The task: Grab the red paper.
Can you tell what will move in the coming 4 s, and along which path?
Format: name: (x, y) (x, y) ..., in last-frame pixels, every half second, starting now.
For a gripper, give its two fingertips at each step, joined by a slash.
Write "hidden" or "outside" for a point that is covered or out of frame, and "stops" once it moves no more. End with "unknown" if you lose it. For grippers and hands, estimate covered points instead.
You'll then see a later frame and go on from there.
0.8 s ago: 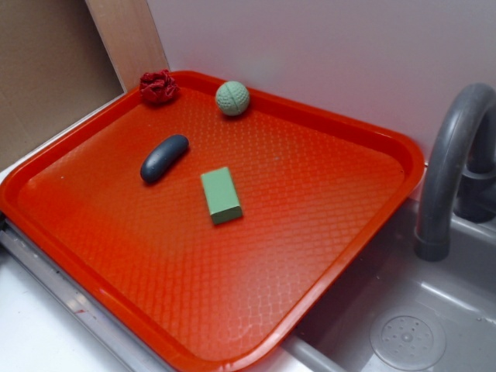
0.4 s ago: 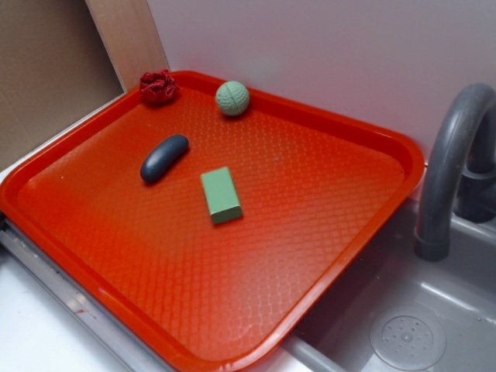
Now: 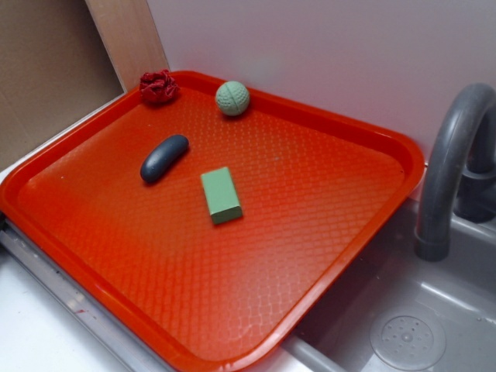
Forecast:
crumpled red paper: (159, 87) (159, 87) (159, 87) (159, 86) (161, 83) (165, 81) (155, 87) (122, 78) (63, 59)
black robot gripper: outside outside outside (106, 99)/(146, 57) (130, 104)/(167, 65) (148, 100)/(178, 71) (138, 104)/(169, 80) (100, 89)/(136, 73) (36, 65)/(72, 52)

